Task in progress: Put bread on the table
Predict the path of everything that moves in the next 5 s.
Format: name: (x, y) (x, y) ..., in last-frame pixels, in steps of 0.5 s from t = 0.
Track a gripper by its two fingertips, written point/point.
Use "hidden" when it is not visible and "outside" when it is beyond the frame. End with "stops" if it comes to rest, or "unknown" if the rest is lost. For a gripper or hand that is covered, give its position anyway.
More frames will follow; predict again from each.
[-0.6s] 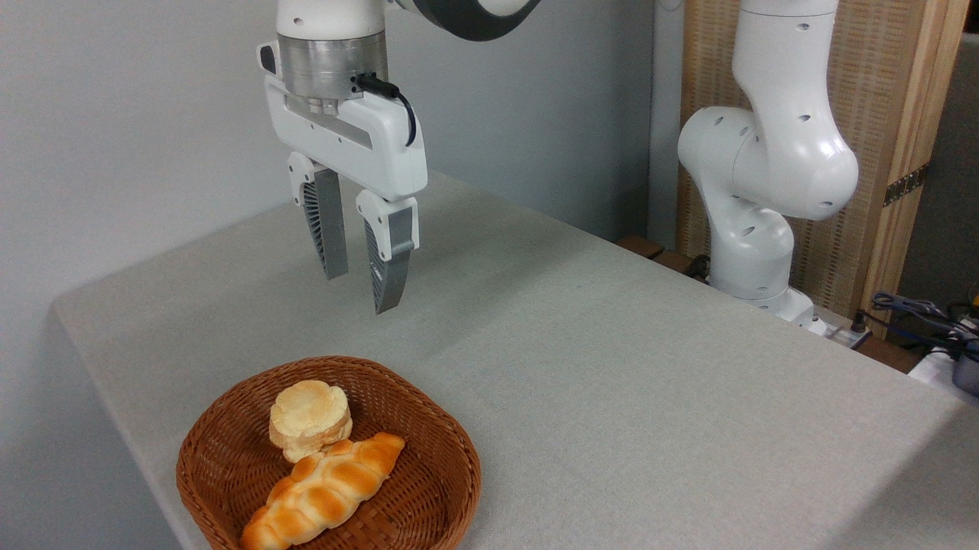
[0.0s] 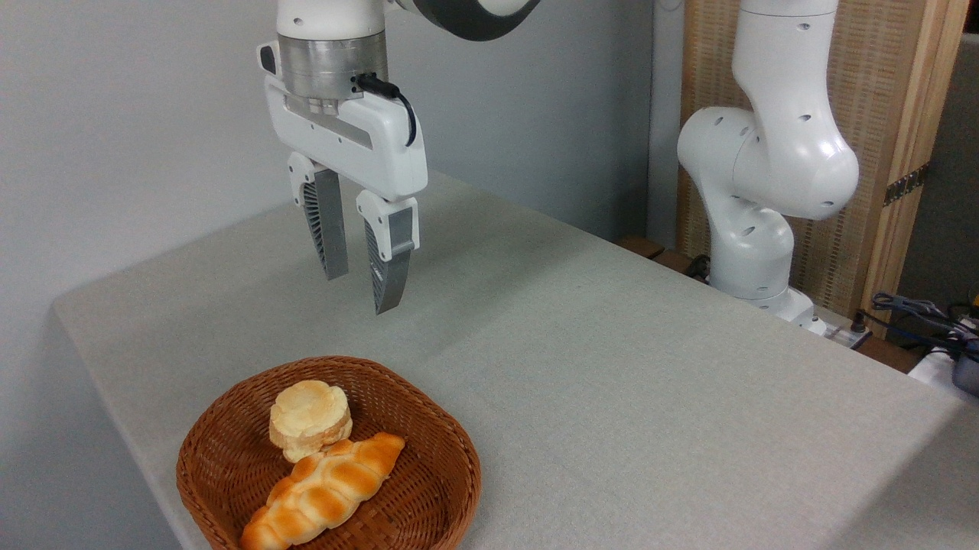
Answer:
round pale bread bun: (311, 420) (311, 420) (310, 420) (307, 419) (305, 419) (307, 400) (310, 376) (365, 346) (418, 330) (441, 342) (465, 364)
robot gripper: (337, 277)/(385, 310) (311, 318)/(359, 356) (291, 356)/(338, 396) (292, 378)/(335, 414) (293, 400)/(332, 432) (297, 383)/(330, 409) (301, 355)/(326, 376) (353, 325)/(379, 345) (403, 315)/(429, 330) (406, 314)/(436, 333) (380, 301)/(419, 332)

